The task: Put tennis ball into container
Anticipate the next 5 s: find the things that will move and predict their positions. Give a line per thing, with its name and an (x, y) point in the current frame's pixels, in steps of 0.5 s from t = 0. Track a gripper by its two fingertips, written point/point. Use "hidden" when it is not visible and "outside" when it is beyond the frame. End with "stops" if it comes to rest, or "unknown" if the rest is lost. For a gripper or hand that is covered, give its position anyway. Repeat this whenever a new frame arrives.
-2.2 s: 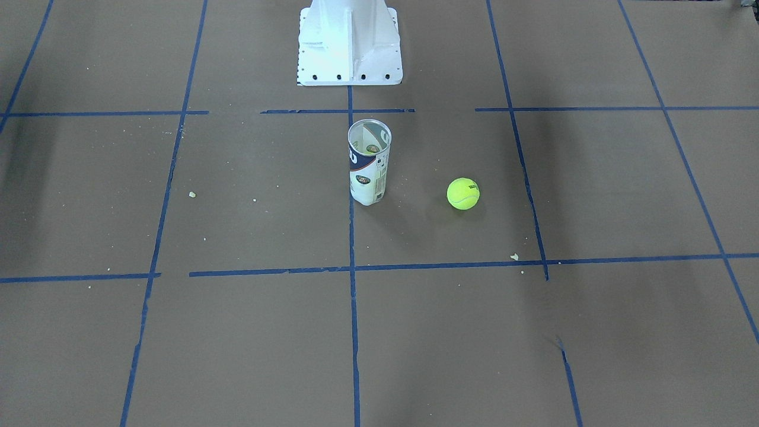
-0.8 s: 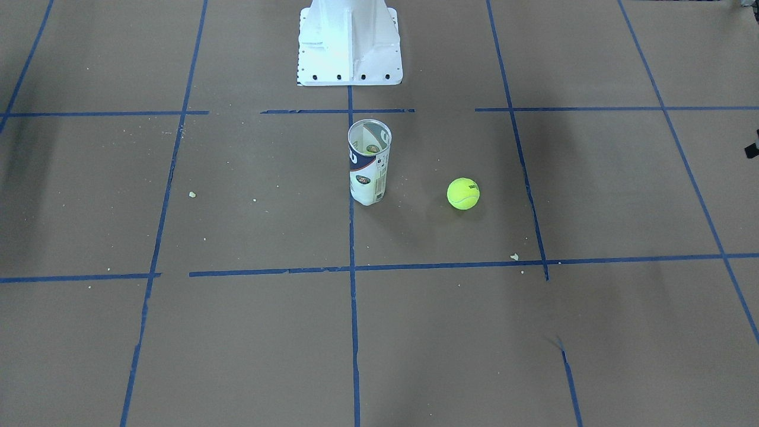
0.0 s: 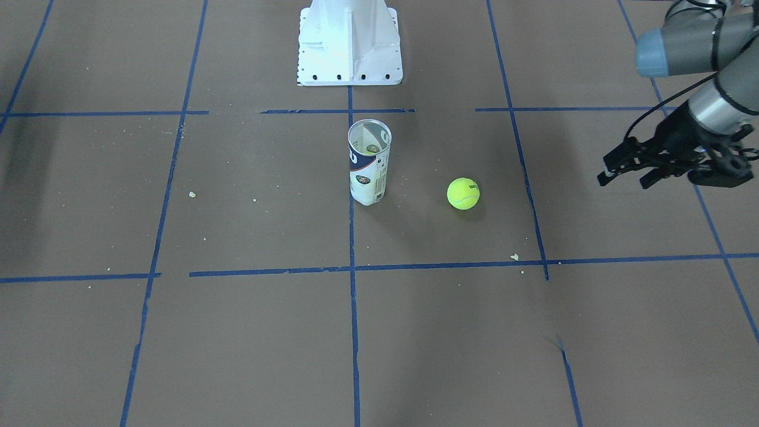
yellow tennis ball: (463, 193) (463, 193) (463, 193) (463, 193) (463, 193) (463, 193) (443, 163) (418, 125) (385, 108) (377, 124) (379, 127)
robot's left gripper: (645, 185)/(606, 182) (518, 185)/(481, 190) (488, 186)/(451, 195) (482, 185)/(446, 194) (478, 191)/(442, 199) (479, 194)/(446, 202) (475, 189)/(449, 196) (437, 132)/(408, 140) (388, 108)/(360, 119) (387, 124)/(359, 137) (389, 128)/(361, 141)

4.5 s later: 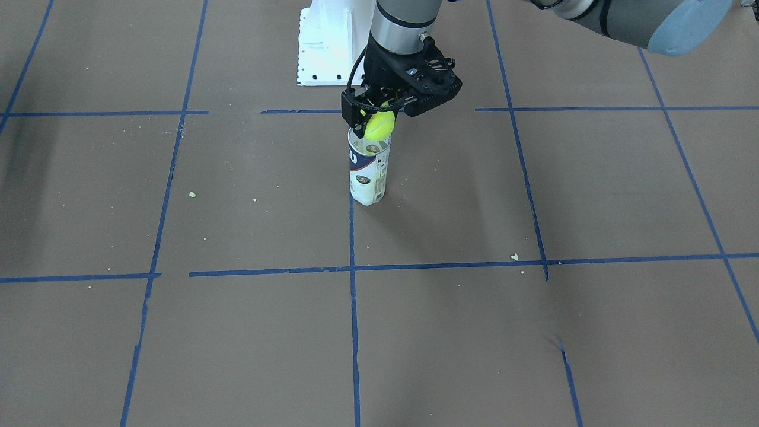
yellow tennis ball: (377, 125) (379, 127) (376, 134) (370, 142) stops
robot's left gripper: (387, 124)/(360, 137) (389, 128)/(361, 141) (391, 129)/(361, 142) (396, 124)/(356, 142) (419, 132)/(377, 145) (552, 175)/(506, 179) (756, 177)/(701, 172) outside outside stops

